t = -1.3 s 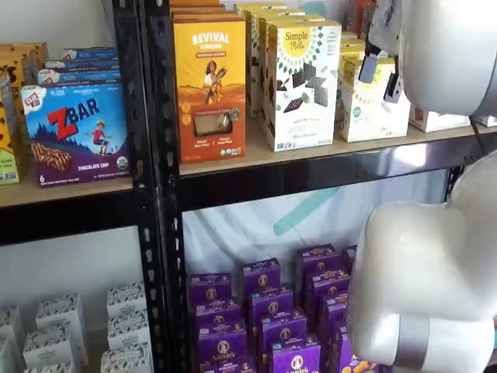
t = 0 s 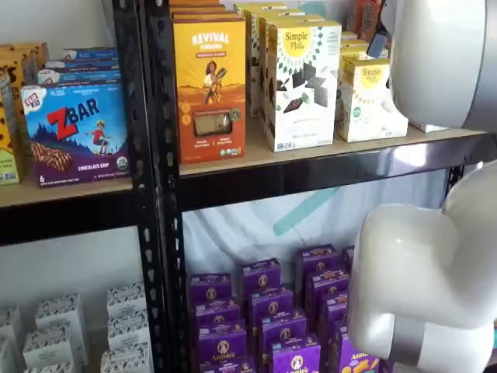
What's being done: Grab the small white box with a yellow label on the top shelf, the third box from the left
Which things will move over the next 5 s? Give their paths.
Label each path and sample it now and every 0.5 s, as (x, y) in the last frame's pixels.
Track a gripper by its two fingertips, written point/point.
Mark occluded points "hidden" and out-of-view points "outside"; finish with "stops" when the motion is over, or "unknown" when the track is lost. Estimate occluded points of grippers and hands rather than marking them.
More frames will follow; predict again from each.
robot gripper: (373, 56)/(397, 79) (368, 54)/(390, 81) (364, 51)/(384, 81) (361, 56)/(381, 84) (360, 63)/(379, 91) (360, 63)/(379, 90) (361, 65)/(382, 92) (362, 69)/(383, 96) (364, 73)/(382, 99) (366, 77)/(380, 99) (369, 82)/(378, 99)

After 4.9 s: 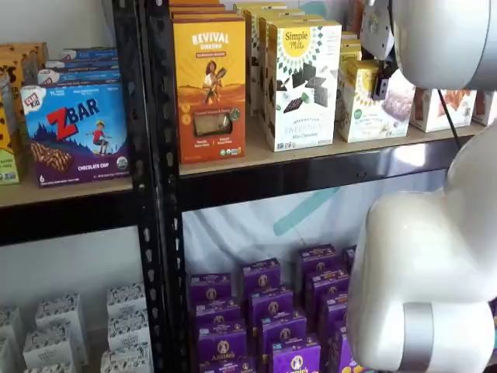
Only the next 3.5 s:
small white box with yellow label: (377, 100) (377, 100) (382, 98) (392, 99) (405, 103) (419, 108) (422, 127) (417, 151)
robot gripper: (369, 82)/(378, 99) (370, 82)/(377, 99) (375, 80)/(382, 96) (384, 79)/(392, 96) (398, 81)/(407, 99) (412, 85)/(422, 103) (415, 103)/(426, 123) (412, 125)/(423, 147)

